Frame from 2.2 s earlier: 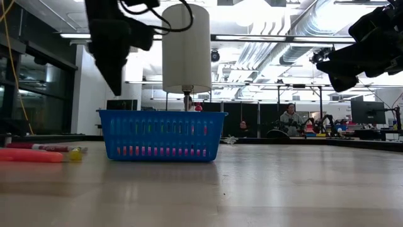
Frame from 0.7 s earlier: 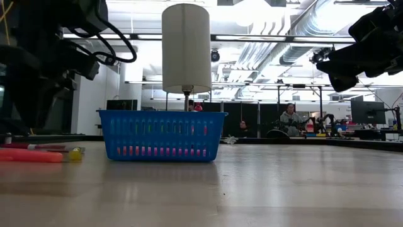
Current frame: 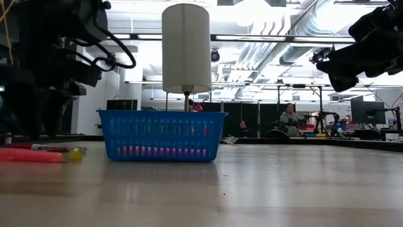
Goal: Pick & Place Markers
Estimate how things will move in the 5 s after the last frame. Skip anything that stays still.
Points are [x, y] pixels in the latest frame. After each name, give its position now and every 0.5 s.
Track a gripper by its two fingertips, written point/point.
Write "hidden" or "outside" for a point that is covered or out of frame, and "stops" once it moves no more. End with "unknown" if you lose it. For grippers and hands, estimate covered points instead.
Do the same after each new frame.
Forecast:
red pen: [44, 148] [44, 148] [44, 148] [43, 148] [41, 148] [39, 148] [38, 147] [40, 135] [56, 119] [114, 96] [142, 98]
robot's left gripper: [52, 135]/[38, 138] [42, 147]/[26, 151] [36, 155]/[19, 161] [41, 150]/[25, 155] [34, 157]/[23, 161] [29, 160]/[26, 161] [32, 153]/[30, 153] [34, 140]/[33, 141] [48, 123]/[47, 122] [111, 90]/[111, 89] [146, 98]/[147, 98]

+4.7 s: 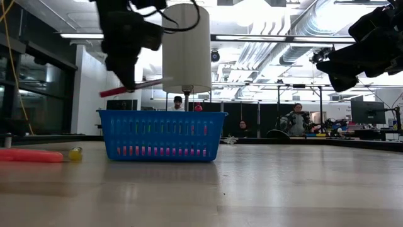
red pen: [137, 86] [144, 103] hidden hidden hidden hidden hidden hidden hidden hidden hidden
robot's left gripper: [132, 91]/[132, 90] [141, 109]/[141, 108] [141, 119]/[142, 119] [141, 119]/[142, 119] [141, 119]/[142, 119] [140, 108]/[142, 107] [119, 93]/[120, 92] [68, 88]/[66, 88] [2, 113]/outside outside outside

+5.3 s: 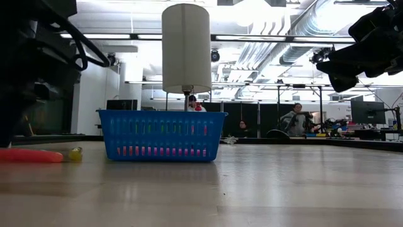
teal pen: hidden hidden hidden hidden hidden [64, 76] [126, 69] [163, 84] hidden hidden hidden
robot's left gripper: outside outside outside outside outside [53, 78]/[51, 76] [119, 66]/[118, 64] [156, 89]/[156, 88] [150, 116]/[150, 116] [143, 125]/[143, 125] [140, 125]/[139, 124]

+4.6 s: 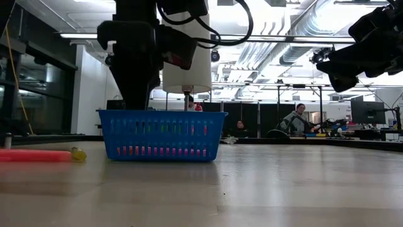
robot's left gripper: [141, 125]/[141, 125] [140, 125]/[138, 124] [132, 109]/[128, 106] [96, 99]/[90, 97] [51, 108]/[39, 108] [21, 142]/outside [40, 142]/[14, 148] [41, 147]/[20, 151] [35, 160]/[11, 167] [32, 162]/[11, 167] [25, 164]/[21, 165]

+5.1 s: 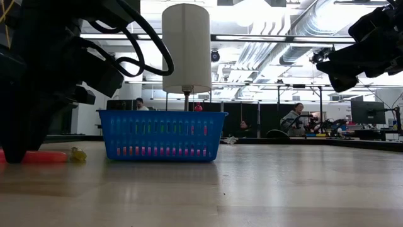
orange highlighter: [24, 156] [18, 144] [40, 121] [81, 92] [128, 79] [162, 99] hidden hidden hidden hidden hidden
robot's left gripper: [25, 164]/[22, 165] [20, 160]/[18, 160] [16, 115]/[14, 115] [61, 95]/[60, 94] [134, 81]/[133, 80] [164, 102]/[164, 101] [166, 120]/[165, 120] [166, 123]/[163, 124] [161, 131]/[159, 131] [166, 127]/[152, 128] [155, 97]/[144, 93]

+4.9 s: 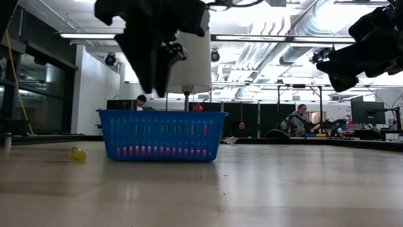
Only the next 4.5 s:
robot's left gripper: [162, 96]/[151, 93] [139, 80]/[119, 74] [101, 94]/[71, 90] [96, 110]/[65, 111] [101, 112]/[71, 115] [99, 117]/[68, 120] [90, 130]/[59, 134] [91, 150]/[60, 156] [82, 156]/[48, 160] [69, 168]/[34, 172]

